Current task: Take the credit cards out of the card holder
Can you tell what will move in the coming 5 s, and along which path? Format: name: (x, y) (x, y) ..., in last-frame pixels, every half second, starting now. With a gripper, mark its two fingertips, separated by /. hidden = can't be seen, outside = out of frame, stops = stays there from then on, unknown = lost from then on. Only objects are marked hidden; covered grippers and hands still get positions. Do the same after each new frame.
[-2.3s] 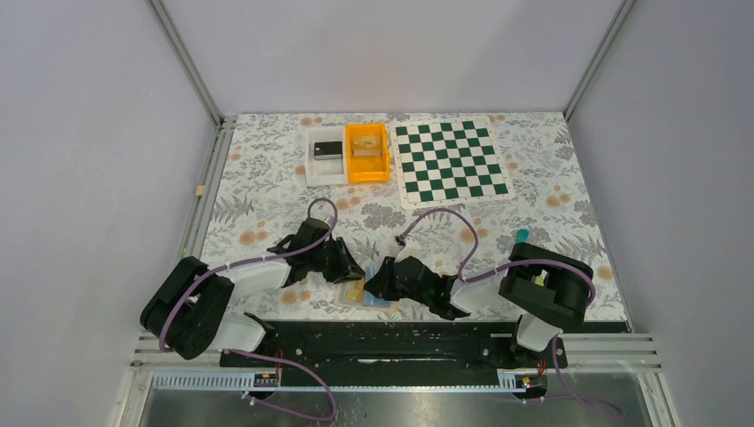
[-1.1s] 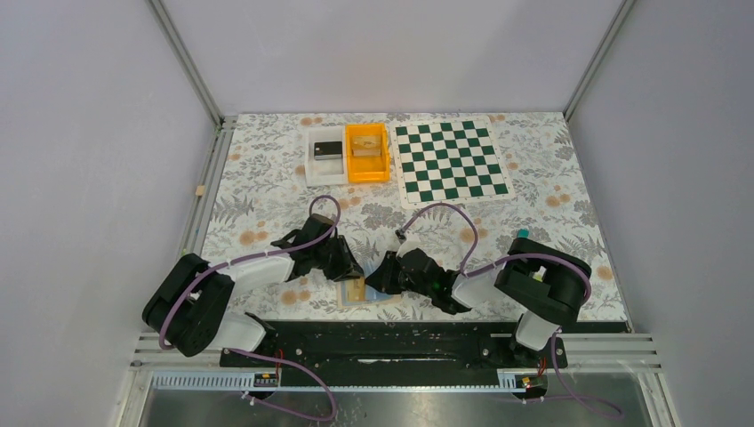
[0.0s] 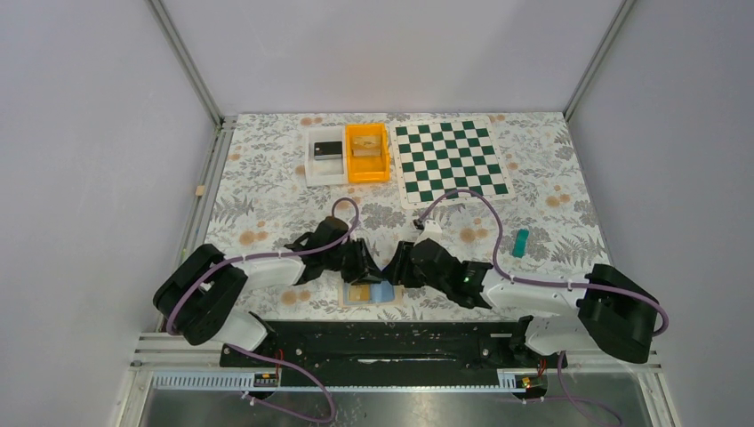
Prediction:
robot's left gripper: (382, 280)/(386, 279) (357, 258)/(360, 256) (349, 278)/(351, 277) (352, 280)/(353, 279) (352, 280)/(353, 279) (352, 280)/(354, 279) (344, 286)/(346, 285) stops
robot's right gripper: (383, 271)/(396, 271) (365, 277)/(374, 277) (361, 284)/(370, 284) (362, 283)/(371, 284) (370, 283)/(370, 283) (378, 283)/(378, 283) (370, 281)/(374, 282) (367, 283)/(372, 284) stops

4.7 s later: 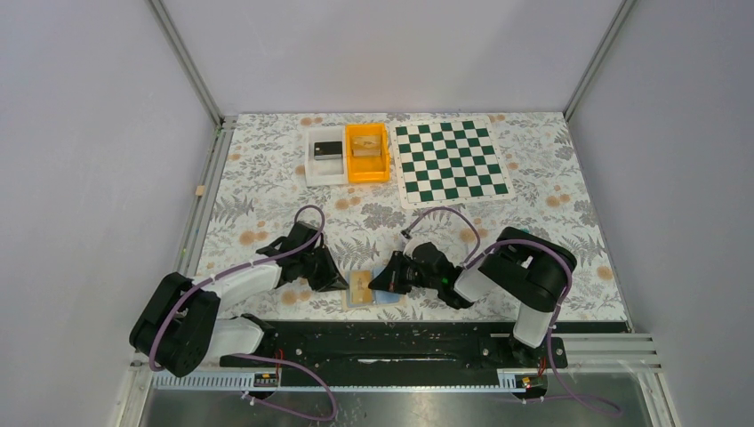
gold credit card: (362, 287) (362, 288) (366, 289) (374, 287) (381, 285) (389, 283) (389, 277) (388, 271) (388, 271) (390, 274) (390, 280)
robot's left gripper: (347, 288)/(348, 288) (347, 288)/(348, 288) (351, 287)/(352, 286) (352, 287)/(352, 286) (352, 287)/(352, 286) (351, 285)/(354, 284) (357, 280)/(364, 277) (371, 276)/(383, 269) (383, 268)/(384, 268) (385, 268)/(385, 268) (385, 281)/(385, 281)
robot's right gripper: (369, 286)/(369, 286) (369, 288)/(369, 288) (375, 289)/(375, 289) (380, 289)/(380, 289) (383, 288)/(383, 288) (398, 282)/(398, 282) (400, 281)/(400, 281) (397, 269)/(397, 269) (397, 263)/(397, 263) (402, 254)/(408, 252) (395, 269)/(401, 264)

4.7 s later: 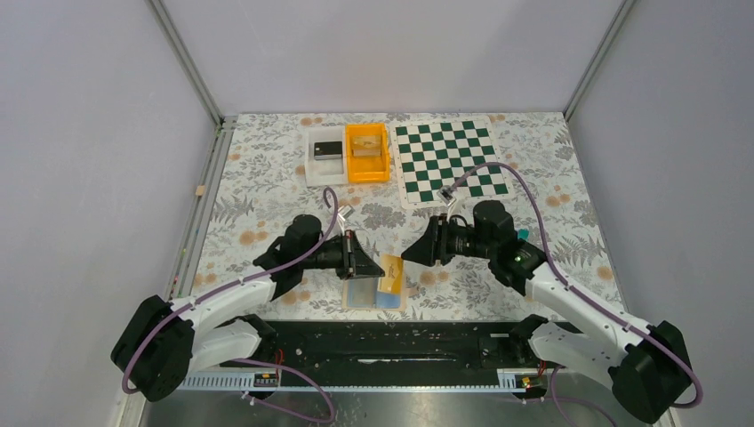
gold credit card: (390, 275) (391, 283) (391, 291) (390, 292) (391, 290) (388, 260) (386, 238) (385, 230) (364, 188) (351, 145) (361, 137)
robot's left gripper: (385, 274)/(385, 274) (385, 286)/(385, 286) (385, 286)/(385, 286) (385, 287)/(385, 287) (387, 285)/(387, 285) (376, 263)/(382, 262) (375, 244)/(378, 242) (375, 236)/(375, 236) (350, 181)/(350, 181) (342, 144)/(342, 144) (351, 135)/(351, 135)
robot's right gripper: (401, 255)/(408, 252) (394, 272)/(399, 268) (393, 275)/(398, 270) (393, 278)/(396, 276) (393, 279)/(394, 277) (391, 260)/(391, 260) (395, 230)/(395, 230) (400, 227)/(400, 227) (402, 234)/(416, 236) (406, 249)/(425, 247) (403, 248)/(424, 245)

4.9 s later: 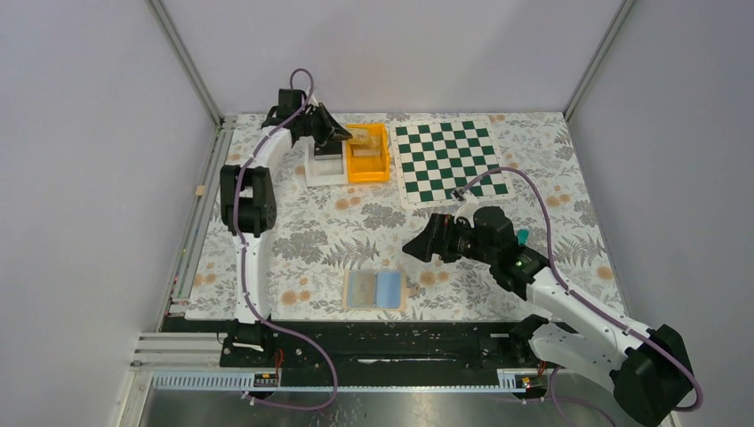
robot's left gripper: (351, 133)/(351, 133) (359, 134)/(359, 134) (359, 131)/(362, 127) (356, 129)/(362, 121) (353, 126)/(361, 117) (349, 121)/(359, 112) (341, 134)/(350, 125) (321, 217)/(335, 210) (278, 233)/(301, 224) stops
robot's right gripper: (403, 248)/(424, 245) (401, 246)/(423, 244) (401, 244)/(423, 242) (401, 243)/(423, 243) (399, 242)/(422, 242) (398, 241)/(421, 241) (400, 239)/(422, 242) (384, 267)/(406, 268) (354, 278)/(385, 276) (350, 285)/(382, 281) (354, 291)/(382, 285)

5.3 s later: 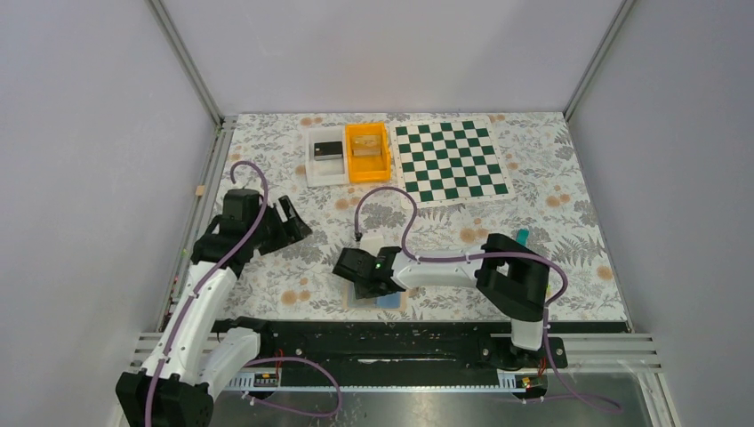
robot's left gripper: (288, 239)/(310, 231) (326, 267)/(340, 261) (345, 281)/(348, 280) (352, 278)/(356, 277) (328, 265)/(336, 261) (325, 268)/(334, 262) (326, 268)/(335, 262) (327, 268)/(336, 262) (328, 268)/(336, 262) (339, 278)/(345, 274) (347, 283)/(348, 282)
robot's right gripper: (363, 290)/(379, 287) (377, 289)/(381, 289) (379, 289)/(381, 288) (379, 288)/(381, 288) (360, 280)/(383, 278) (362, 291)/(388, 286) (361, 292)/(388, 287) (358, 292)/(385, 287) (360, 293)/(382, 289) (366, 291)/(372, 290) (369, 291)/(373, 291)

